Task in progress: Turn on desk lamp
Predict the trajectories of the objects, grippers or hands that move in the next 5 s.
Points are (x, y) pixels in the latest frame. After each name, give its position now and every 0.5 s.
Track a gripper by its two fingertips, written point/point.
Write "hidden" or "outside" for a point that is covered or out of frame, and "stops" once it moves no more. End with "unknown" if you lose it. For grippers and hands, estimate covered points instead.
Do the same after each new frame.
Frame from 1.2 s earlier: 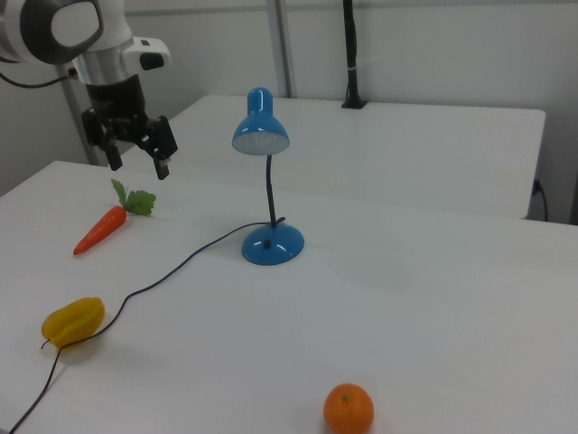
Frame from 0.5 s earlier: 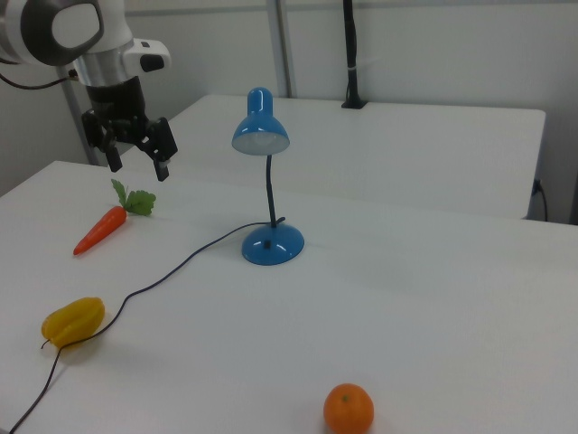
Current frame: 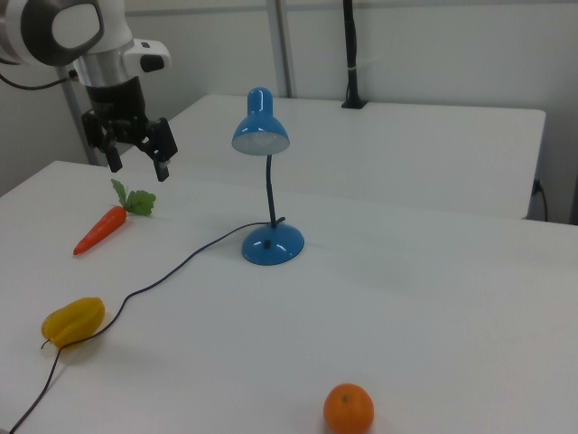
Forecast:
black robot gripper: (117, 171)/(163, 180) (128, 174)/(157, 180) (140, 177)/(150, 179) (156, 189)/(162, 190) (172, 203)/(177, 204) (188, 216)/(193, 217) (223, 228)/(227, 229) (246, 236)/(249, 237) (260, 242)/(264, 243) (266, 244)/(270, 245) (267, 243)/(270, 244)

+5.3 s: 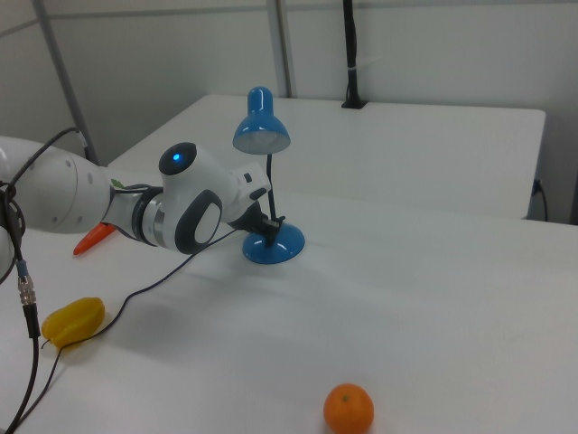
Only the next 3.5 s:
black robot gripper: (267, 243)/(271, 244) (269, 243)/(272, 243) (257, 243)/(261, 244) (236, 243)/(240, 244) (215, 244)/(220, 245) (175, 219)/(192, 223) (129, 184)/(162, 193) (101, 164)/(144, 175)

